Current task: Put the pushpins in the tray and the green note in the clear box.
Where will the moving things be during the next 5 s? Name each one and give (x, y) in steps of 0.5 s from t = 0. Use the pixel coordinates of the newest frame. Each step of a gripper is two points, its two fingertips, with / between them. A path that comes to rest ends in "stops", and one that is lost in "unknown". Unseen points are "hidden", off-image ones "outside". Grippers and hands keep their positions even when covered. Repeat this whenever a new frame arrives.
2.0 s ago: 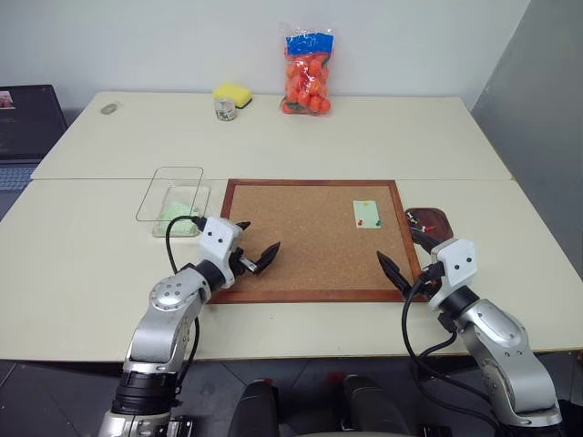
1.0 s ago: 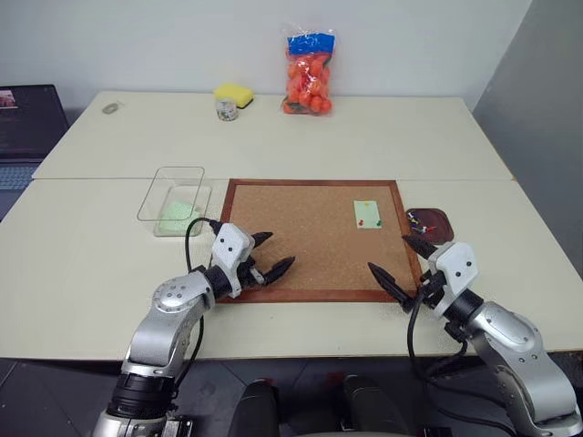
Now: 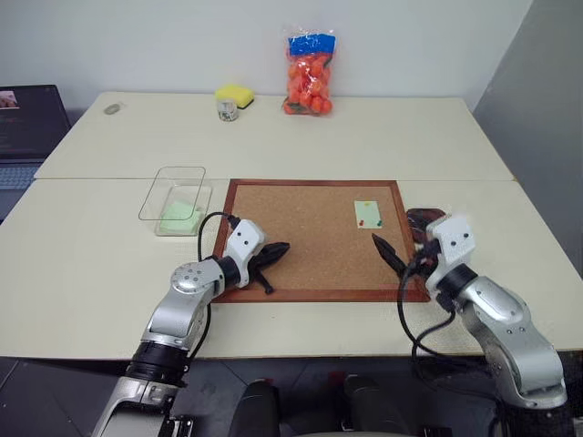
right gripper: (372, 233)/(407, 217) (378, 200)/(410, 194) (370, 202)/(396, 193) (360, 201)/(385, 194) (363, 204)/(372, 200) (363, 203)/(368, 201) (370, 191)/(374, 189) (382, 172)/(385, 169) (412, 186)/(415, 184) (421, 207)/(424, 204) (426, 224)/(433, 219)

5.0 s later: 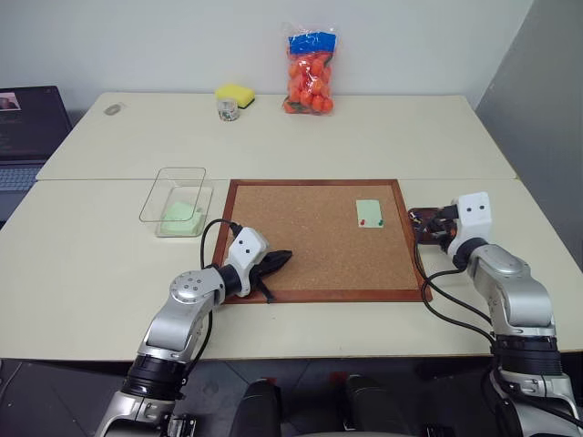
right gripper: (426, 224)/(433, 219) (411, 218)/(439, 208) (357, 228)/(389, 205) (355, 228)/(387, 210) (363, 222)/(395, 212) (369, 222)/(390, 217) (379, 222)/(383, 220) (383, 220)/(386, 218) (400, 213)/(403, 210) (438, 222)/(442, 220) (436, 228)/(442, 224)

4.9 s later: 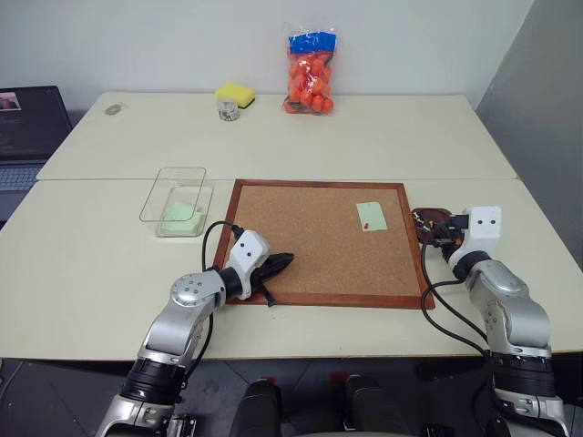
right gripper: (437, 228)/(441, 225) (429, 228)/(446, 221) (416, 227)/(445, 217) (398, 219)/(431, 213) (373, 222)/(401, 215) (355, 226)/(375, 218) (361, 224)/(370, 220) (368, 219)/(371, 217) (403, 203)/(408, 200) (437, 220)/(441, 217) (439, 227)/(448, 222)

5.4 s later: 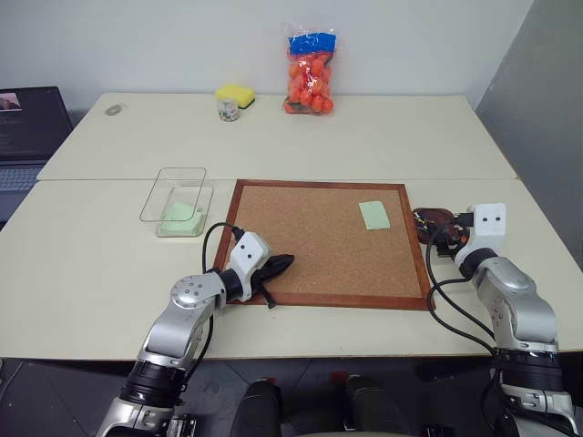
green paper note: (374, 216) (374, 216) (374, 216) (374, 216) (372, 215) (367, 215) (358, 217) (354, 217) (370, 218) stops
left gripper: (292, 255)/(294, 258) (293, 255)/(295, 258) (293, 255)/(295, 258) (293, 255)/(295, 258) (288, 238)/(291, 241) (285, 227)/(288, 229) (286, 225)/(289, 227) (289, 222)/(291, 224) (304, 218)/(310, 221) (303, 224)/(319, 230) (302, 223)/(320, 235)
right gripper: (434, 229)/(448, 222) (413, 225)/(437, 216) (391, 220)/(420, 210) (373, 214)/(405, 202) (365, 218)/(396, 203) (360, 221)/(385, 208) (361, 223)/(373, 217) (366, 220)/(371, 218) (370, 205)/(373, 202) (374, 208)/(378, 204) (373, 214)/(386, 208)

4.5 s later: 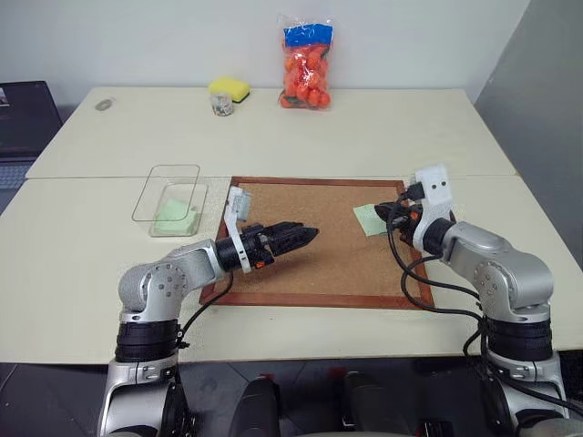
green paper note: (371, 219) (370, 219) (370, 219) (369, 219) (368, 219) (355, 224) (351, 226) (353, 226) (352, 225) (352, 221) (351, 213)
left gripper: (303, 224)/(319, 230) (302, 223)/(320, 235) (301, 221)/(321, 239) (298, 219)/(320, 240) (294, 218)/(317, 238) (294, 217)/(317, 238) (292, 217)/(314, 238) (286, 218)/(309, 239) (284, 217)/(307, 239) (284, 218)/(306, 239) (288, 204)/(311, 221)
right gripper: (374, 208)/(378, 204) (373, 214)/(386, 208) (372, 221)/(394, 212) (368, 226)/(396, 214) (363, 228)/(387, 215) (363, 226)/(373, 220) (363, 221)/(379, 213) (349, 234)/(375, 222) (343, 241)/(366, 230) (353, 234)/(362, 229) (360, 227)/(364, 224)

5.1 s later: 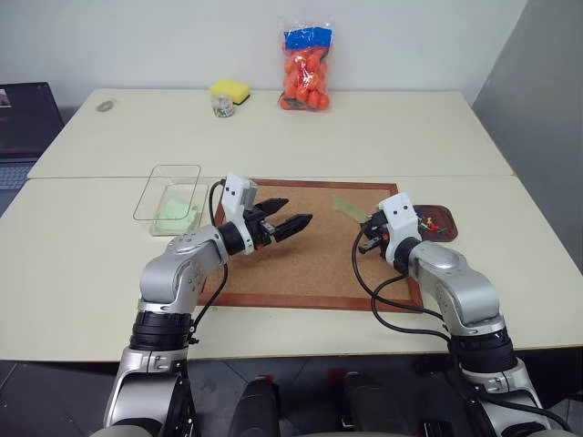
green paper note: (351, 211) (347, 205) (341, 200) (341, 200) (331, 220) (331, 226) (327, 228) (322, 233) (318, 234) (308, 221) (224, 192)
left gripper: (289, 200)/(312, 216) (295, 189)/(319, 211) (323, 181)/(342, 207) (329, 185)/(337, 197) (308, 196)/(312, 201) (316, 205)/(324, 225) (321, 204)/(331, 224) (324, 218)/(334, 236) (319, 230)/(327, 237) (309, 217)/(314, 221) (226, 188)/(230, 191)
right gripper: (361, 226)/(364, 223) (358, 221)/(362, 218) (344, 222)/(348, 219) (342, 224)/(346, 221) (342, 222)/(345, 220) (341, 219)/(344, 217) (337, 220)/(340, 217) (333, 224)/(336, 221) (332, 224)/(335, 221) (330, 244)/(340, 230) (308, 237)/(321, 215)

